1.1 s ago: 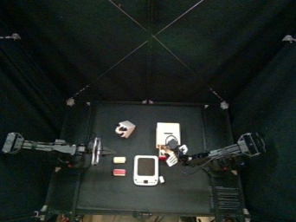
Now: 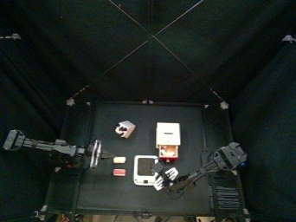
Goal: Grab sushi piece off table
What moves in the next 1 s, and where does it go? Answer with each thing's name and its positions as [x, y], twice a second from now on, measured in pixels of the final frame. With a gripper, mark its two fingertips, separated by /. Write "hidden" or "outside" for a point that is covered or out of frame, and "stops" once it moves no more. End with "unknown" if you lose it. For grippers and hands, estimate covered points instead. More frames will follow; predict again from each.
right gripper: [157, 174]/[160, 172] [158, 179]/[165, 175] [159, 180]/[165, 177]

